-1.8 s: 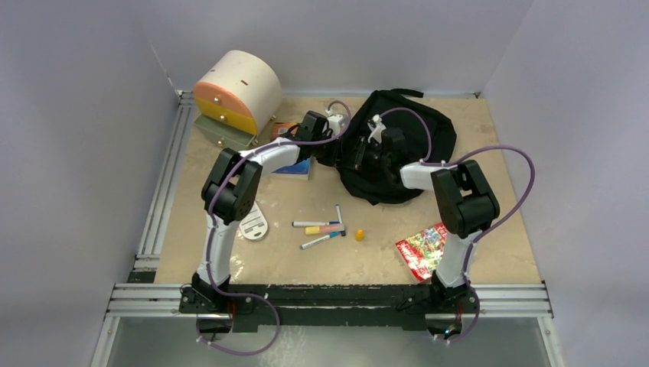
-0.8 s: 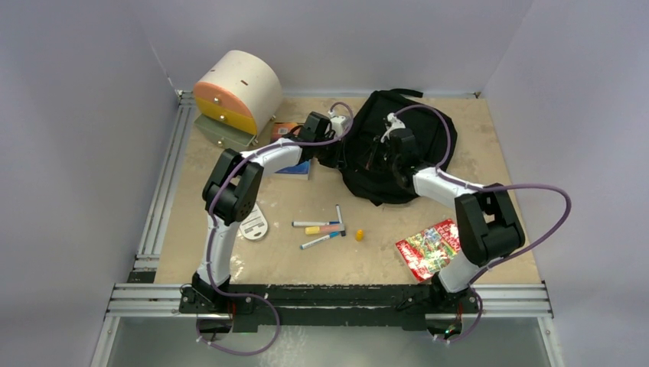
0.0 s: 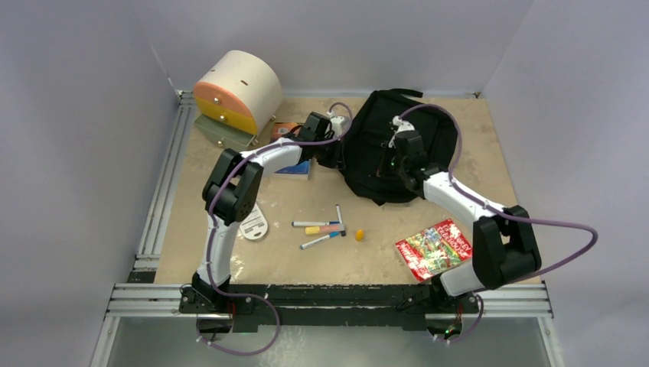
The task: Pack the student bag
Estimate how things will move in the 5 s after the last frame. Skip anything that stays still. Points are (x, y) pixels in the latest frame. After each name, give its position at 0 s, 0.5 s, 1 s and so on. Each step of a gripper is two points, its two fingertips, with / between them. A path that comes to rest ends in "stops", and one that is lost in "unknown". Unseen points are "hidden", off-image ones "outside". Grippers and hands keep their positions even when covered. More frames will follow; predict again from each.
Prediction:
black backpack: (396, 146) (391, 144) (384, 143) (379, 142) stops
robot's left gripper: (343, 167)/(344, 167) (334, 160)/(335, 160) (325, 157)/(327, 157) (316, 129)/(329, 132) (349, 163)/(357, 177) (367, 168)/(369, 185) (370, 177)/(371, 185) (367, 182)/(368, 183) (358, 187)/(358, 188) (352, 191)/(352, 192) (359, 172)/(362, 193)
robot's right gripper: (375, 166)/(375, 166) (387, 173)/(387, 173) (402, 172)/(402, 172) (390, 159)/(390, 159) (393, 160)/(393, 160) (392, 161)/(392, 161) (392, 163)/(392, 163) (400, 165)/(400, 165) (413, 163)/(413, 163) (425, 156)/(425, 156) (409, 156)/(409, 156)

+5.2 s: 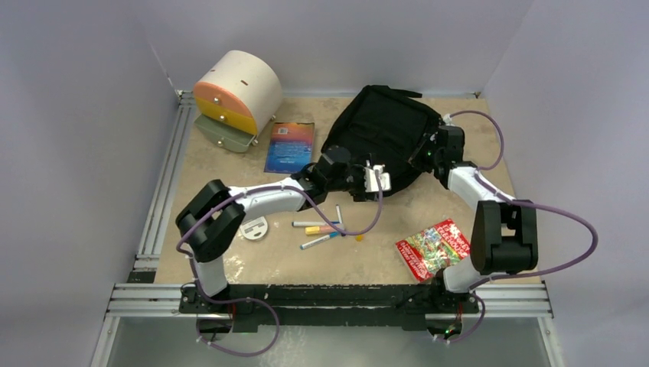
black backpack: (379, 140) (370, 142) (369, 142) (369, 145) (367, 146) (372, 145) (376, 146) stops
robot's left gripper: (378, 167)/(380, 191) (379, 174)/(380, 199) (374, 184)/(374, 186) (367, 186)/(367, 188) (364, 188)/(364, 190) (359, 181)/(361, 193) (311, 134)/(331, 144) (307, 171)/(325, 167) (322, 171)/(326, 170) (325, 159)/(327, 159) (326, 160)/(327, 160)
robot's right gripper: (404, 157)/(404, 157) (390, 165)/(390, 165) (391, 167)/(391, 167) (405, 171)/(405, 171) (404, 168)/(404, 168) (408, 161)/(408, 161) (406, 136)/(421, 144) (365, 149)/(383, 149) (358, 162)/(376, 161) (343, 178)/(360, 173) (343, 178)/(357, 174)

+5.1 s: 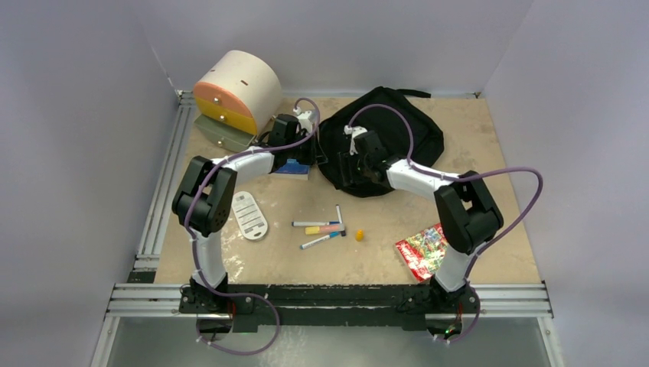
black backpack: (379, 142) (380, 142) (380, 142) (380, 142) (380, 142) (385, 139) (391, 136) (393, 135) (393, 134) (390, 136) (387, 141)
robot's left gripper: (326, 160)/(327, 160) (326, 159)/(327, 159) (327, 159)/(328, 159) (322, 157)/(331, 158) (323, 158)/(330, 158) (323, 157)/(330, 157) (321, 157)/(333, 157) (339, 153)/(355, 145) (350, 158)/(357, 154) (336, 161)/(338, 161) (334, 165)/(335, 165)
robot's right gripper: (342, 178)/(358, 174) (347, 174)/(347, 174) (354, 164)/(354, 164) (368, 149)/(368, 149) (388, 127)/(388, 127) (418, 117)/(418, 117) (420, 116)/(420, 116) (421, 116)/(421, 116) (421, 113)/(421, 113) (421, 111)/(421, 111) (421, 129)/(421, 130)

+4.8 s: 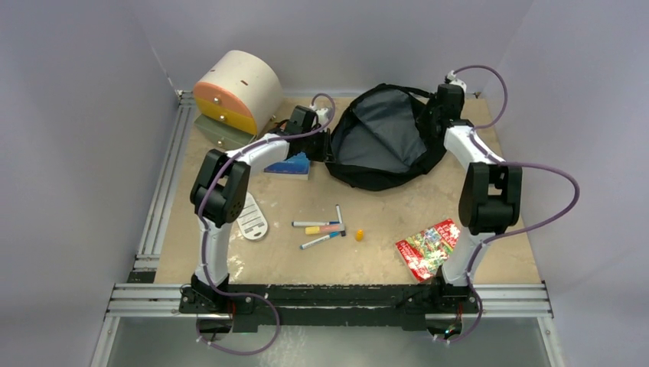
black backpack: (386, 138) (388, 144) (389, 146) (389, 146) (387, 146) (387, 146) (386, 146) (384, 143) (380, 143) (376, 146) (375, 147)
robot's left gripper: (333, 161)/(335, 161) (336, 165)/(337, 166) (339, 166)/(340, 166) (339, 166)/(340, 166) (337, 165)/(338, 165) (336, 164)/(337, 164) (335, 163)/(337, 163) (334, 162)/(335, 162) (329, 161)/(331, 161) (320, 139)/(334, 141) (283, 146)/(305, 147)
robot's right gripper: (422, 117)/(422, 117) (421, 129)/(426, 131) (438, 91)/(448, 97) (367, 135)/(385, 135) (373, 146)/(396, 140) (373, 151)/(394, 142) (384, 145)/(386, 144) (388, 122)/(388, 122) (386, 122)/(386, 122) (380, 131)/(381, 131) (378, 127)/(387, 126)

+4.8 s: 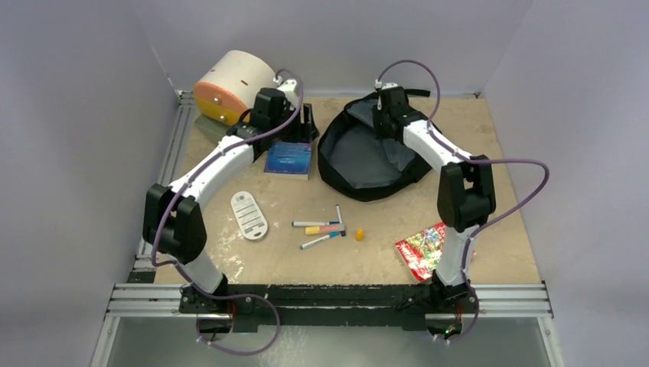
robot's left gripper: (300, 132)/(318, 134) (273, 148)/(297, 147) (266, 163)/(289, 159) (273, 170)/(295, 167) (296, 177)/(318, 177) (302, 177)/(323, 179) (312, 171)/(331, 174) (317, 176)/(335, 179) (319, 177)/(337, 181) stops
robot's right gripper: (378, 133)/(385, 132) (374, 120)/(386, 120) (369, 134)/(382, 137) (366, 153)/(381, 156) (404, 169)/(423, 191) (449, 198)/(457, 225) (480, 216)/(479, 244) (480, 224)/(480, 250) (482, 221)/(483, 247) (481, 222)/(480, 248) (475, 227)/(474, 252)

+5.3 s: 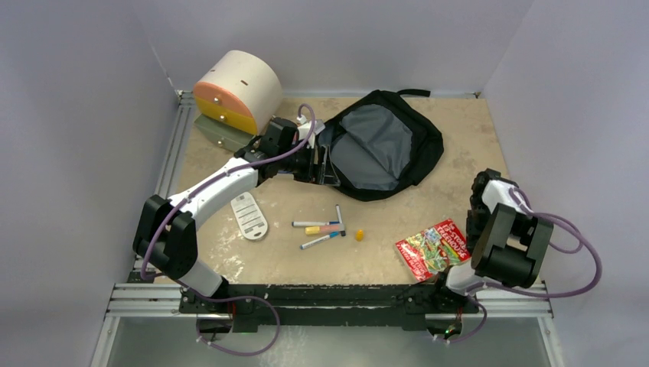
red illustrated book: (434, 249) (423, 248) (410, 245) (403, 244) (402, 243) (401, 243) (400, 242) (400, 242) (401, 241) (408, 234) (416, 227)
robot's left gripper: (322, 180)/(339, 183) (322, 181)/(339, 183) (321, 182)/(338, 184) (319, 181)/(337, 184) (320, 178)/(338, 181) (345, 182)/(363, 187) (373, 210)/(391, 216) (377, 223)/(395, 229) (387, 222)/(405, 228) (400, 213)/(418, 219) (393, 205)/(410, 209)
robot's right gripper: (474, 232)/(473, 255) (472, 230)/(474, 251) (439, 214)/(447, 235) (436, 194)/(442, 220) (429, 222)/(438, 247) (420, 213)/(429, 238) (417, 210)/(427, 235) (417, 212)/(428, 237) (416, 213)/(428, 235) (432, 205)/(441, 226) (439, 193)/(451, 218)

